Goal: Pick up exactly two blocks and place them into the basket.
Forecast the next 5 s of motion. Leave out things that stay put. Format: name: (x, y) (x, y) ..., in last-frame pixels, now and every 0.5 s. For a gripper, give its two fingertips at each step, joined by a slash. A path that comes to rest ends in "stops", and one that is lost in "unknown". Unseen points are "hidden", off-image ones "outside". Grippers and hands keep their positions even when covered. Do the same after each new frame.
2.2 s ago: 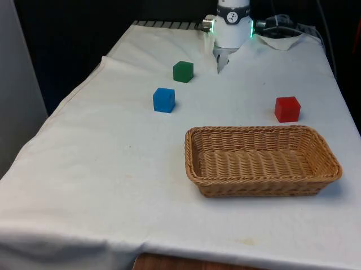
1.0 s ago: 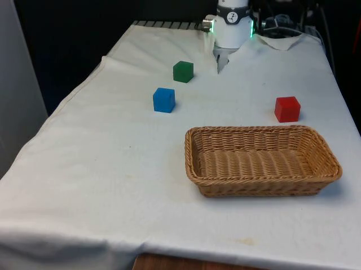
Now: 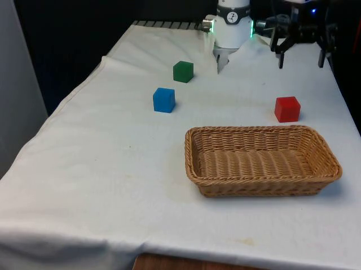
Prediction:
red block: (288, 109) (288, 109) (288, 109) (288, 109) (291, 109) (294, 109) (298, 105) (303, 101) (306, 102) (300, 120) (294, 139)
black two-finger gripper: (281, 68)/(320, 67) (274, 84)/(312, 83) (272, 99)/(309, 97) (275, 109)/(310, 106) (279, 112)/(308, 110) (283, 115)/(306, 113) (287, 113)/(310, 111) (291, 109)/(316, 108) (293, 111)/(319, 109) (286, 129)/(313, 128) (280, 148)/(307, 146)

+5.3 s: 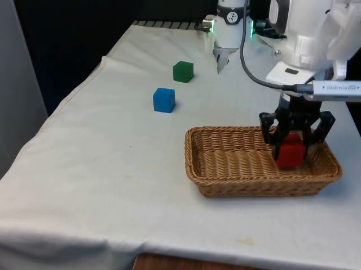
black two-finger gripper: (276, 159)/(303, 157) (267, 145)/(300, 145) (257, 132)/(296, 132) (248, 119)/(293, 119) (230, 103)/(272, 105) (206, 99)/(248, 101) (194, 96)/(234, 98) (182, 93)/(221, 95) (170, 90)/(207, 93) (157, 88)/(194, 91) (148, 89)/(184, 92)

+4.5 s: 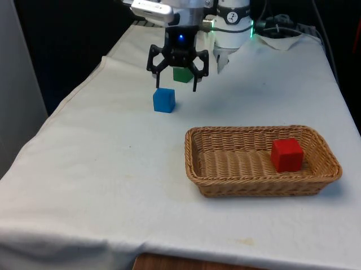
blue block: (164, 100) (164, 100) (164, 100) (164, 100) (162, 100) (159, 99) (156, 99) (159, 94) (162, 87) (162, 82) (165, 84)
black two-finger gripper: (157, 88)/(194, 91) (148, 89)/(184, 92) (142, 91)/(177, 94) (141, 91)/(175, 94) (140, 92)/(172, 97) (142, 95)/(168, 99) (145, 96)/(165, 100) (149, 92)/(169, 95) (150, 85)/(172, 88) (149, 80)/(173, 82) (151, 82)/(177, 84)

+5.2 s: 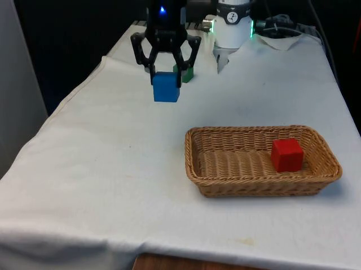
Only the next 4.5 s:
blue block: (166, 87) (182, 103) (197, 119) (213, 138) (229, 157) (232, 161) stops
black two-finger gripper: (153, 84)/(179, 87) (168, 101)/(195, 104) (184, 117)/(211, 120) (200, 136)/(227, 139) (216, 157)/(243, 160) (216, 159)/(249, 162) (212, 157)/(253, 160) (210, 148)/(256, 151) (209, 124)/(255, 128) (208, 109)/(253, 112)

